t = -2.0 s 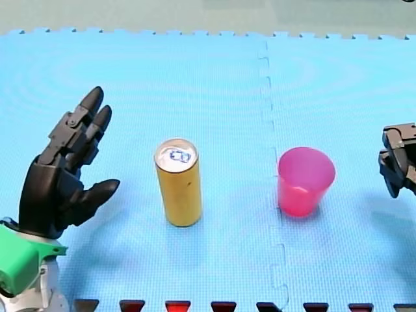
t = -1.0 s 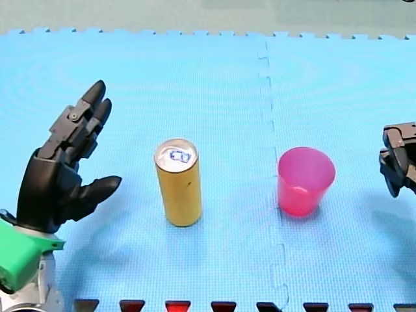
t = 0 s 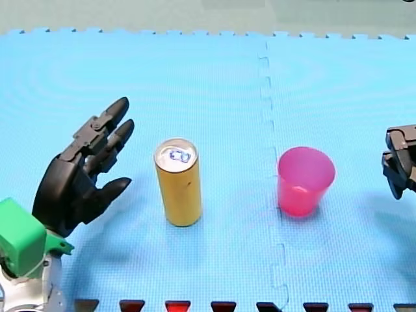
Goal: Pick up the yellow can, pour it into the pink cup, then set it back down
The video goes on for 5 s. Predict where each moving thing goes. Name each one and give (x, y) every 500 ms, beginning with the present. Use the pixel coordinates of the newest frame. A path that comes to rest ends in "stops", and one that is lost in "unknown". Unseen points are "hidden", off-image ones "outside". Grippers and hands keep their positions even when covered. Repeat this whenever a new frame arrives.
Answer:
robot's left hand: (129, 147) (150, 161) (167, 174) (171, 181) (167, 178) (161, 171) (166, 171) (177, 178) (182, 188) (187, 181) (204, 174)
robot's right hand: (390, 180) (394, 182) (397, 182) (402, 184) (403, 184) (407, 185) (410, 185) (413, 185) (413, 186) (411, 188) (409, 188)

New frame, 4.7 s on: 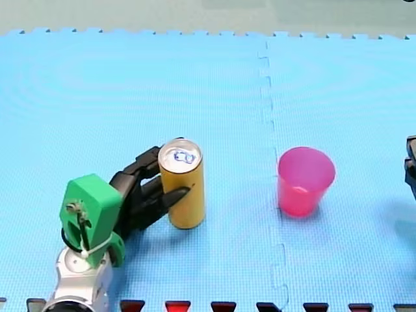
yellow can: (183, 184) (187, 176) (189, 167) (176, 150) (164, 133) (164, 106) (185, 95) (207, 88) (239, 80) (257, 82) (259, 86)
robot's left hand: (188, 176) (206, 169) (208, 170) (197, 161) (185, 136) (181, 108) (195, 103) (211, 97) (248, 88) (262, 89) (257, 90)
robot's right hand: (411, 188) (409, 188) (406, 190) (403, 191) (400, 190) (395, 187) (389, 186) (386, 186) (381, 187) (381, 188) (377, 188)

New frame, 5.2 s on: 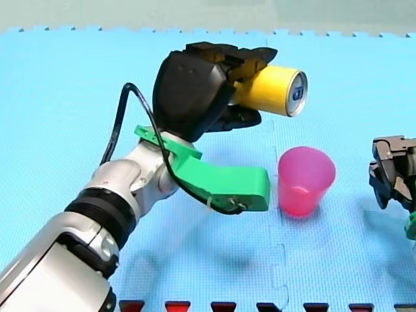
yellow can: (255, 86) (253, 82) (258, 80) (267, 81) (267, 83) (266, 84) (266, 83) (265, 87) (240, 85) (223, 100) (206, 114)
robot's left hand: (252, 87) (242, 86) (244, 84) (254, 86) (253, 87) (250, 87) (252, 88) (252, 91) (240, 92) (250, 115) (233, 121)

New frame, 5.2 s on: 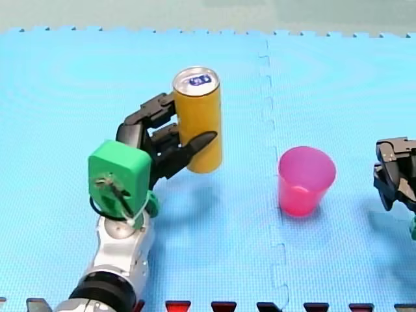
yellow can: (199, 120) (198, 153) (202, 168) (208, 175) (201, 172) (198, 176) (199, 181) (201, 185) (201, 189) (199, 192) (193, 193)
robot's left hand: (213, 126) (210, 156) (220, 179) (221, 181) (216, 173) (215, 178) (216, 184) (214, 186) (215, 189) (215, 194) (205, 193)
robot's right hand: (381, 190) (388, 189) (391, 189) (394, 189) (399, 189) (400, 188) (399, 187) (400, 186) (403, 187) stops

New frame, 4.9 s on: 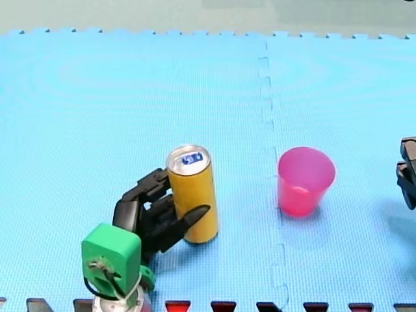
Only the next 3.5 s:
robot's left hand: (209, 195) (197, 186) (190, 187) (179, 177) (165, 173) (163, 178) (155, 181) (154, 186)

